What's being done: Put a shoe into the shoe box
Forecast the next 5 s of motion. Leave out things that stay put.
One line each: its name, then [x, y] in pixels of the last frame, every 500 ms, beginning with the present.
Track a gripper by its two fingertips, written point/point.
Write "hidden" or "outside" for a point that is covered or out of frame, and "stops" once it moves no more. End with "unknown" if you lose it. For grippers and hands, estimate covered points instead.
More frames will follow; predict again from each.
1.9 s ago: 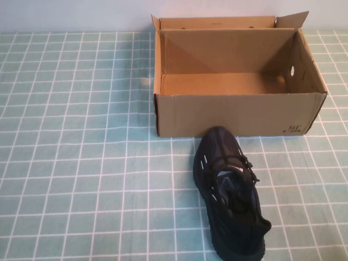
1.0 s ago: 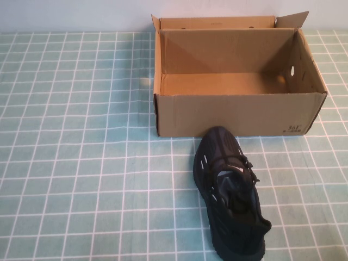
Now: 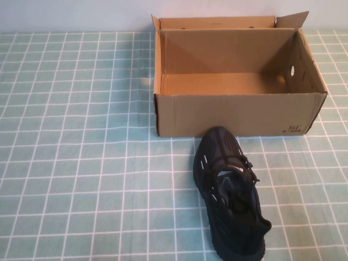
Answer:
black shoe: [231, 195] [231, 195] [231, 195] [231, 195] [231, 194] [231, 194] [231, 195] [232, 194] [240, 194] [260, 186] [272, 188]
robot's right gripper: outside outside [329, 185]/[329, 185] [234, 173]/[245, 149] [234, 175]/[243, 153] [234, 173]/[244, 152] [235, 178]/[243, 159] [234, 172]/[238, 162] [237, 172]/[237, 172] [267, 146]/[268, 145] [275, 142]/[275, 142]

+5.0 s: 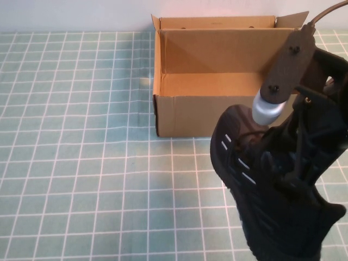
black shoe: [272, 188] [269, 179] [252, 141] [235, 102] [219, 76] [210, 69] [208, 67] [211, 66] [213, 67] [206, 69] [203, 65]
robot's left gripper: outside outside outside [90, 81]/[90, 81] [190, 71]/[200, 80] [196, 68]/[236, 96] [176, 63]/[217, 84] [191, 61]/[232, 82] [192, 66]/[232, 87] [191, 58]/[232, 76] [183, 60]/[222, 79]
robot's right gripper: [275, 142]/[275, 142] [272, 129]/[272, 129] [260, 78]/[260, 78] [235, 42]/[235, 42] [229, 33]/[229, 32] [222, 24]/[222, 24] [221, 23]/[221, 23] [220, 21]/[220, 21] [219, 22]/[220, 22] [214, 29]/[214, 29] [216, 29]/[216, 29]

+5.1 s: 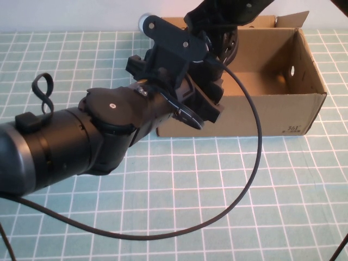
black shoe: [202, 64] [209, 64] [207, 75] [203, 42] [223, 35] [231, 50] [232, 60] [231, 64] [230, 70] [224, 78] [222, 80]
robot's left gripper: [183, 60]/[220, 79] [198, 67]/[203, 71] [204, 75]/[206, 76] [177, 16]/[178, 18] [210, 14]/[211, 15] [223, 32]/[224, 34] [220, 43]/[220, 45] [218, 53]/[218, 54] [219, 56]/[219, 57] [215, 43]/[220, 58] [189, 27]/[201, 31]
robot's right gripper: [216, 29]/[216, 29] [218, 29]/[219, 29] [220, 38]/[232, 33] [272, 16]/[276, 14] [343, 106]/[347, 105] outside outside outside outside [347, 172]/outside [347, 170]/[347, 170]

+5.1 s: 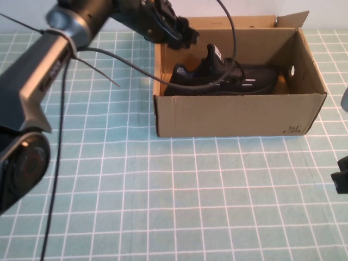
robot's left gripper: [185, 34]/[198, 37] [183, 56]/[195, 61] [186, 61]/[196, 66] [192, 61]/[192, 62] [198, 40]/[198, 40] [190, 38]/[203, 45] [165, 15]/[167, 16] outside [107, 59]/[107, 59] [50, 136]/[50, 136] [58, 204]/[58, 204]
robot's right gripper: [347, 170]/[347, 170] [345, 168]/[346, 167] [344, 167]/[345, 166] [344, 167]/[345, 166] [344, 167]/[344, 167] [342, 168]/[343, 168] [338, 170]/[339, 170] outside outside outside outside

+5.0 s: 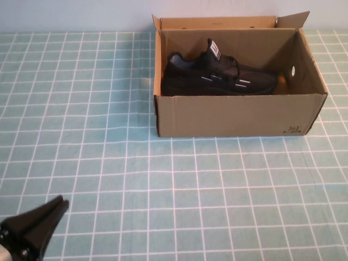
robot's left gripper: [58, 204]/[58, 204] [63, 234]/[63, 234] [63, 236]/[63, 236] [63, 236]/[63, 236] [63, 236]/[63, 236] [63, 236]/[63, 236] [63, 236]/[63, 236] [64, 239]/[64, 239] stops

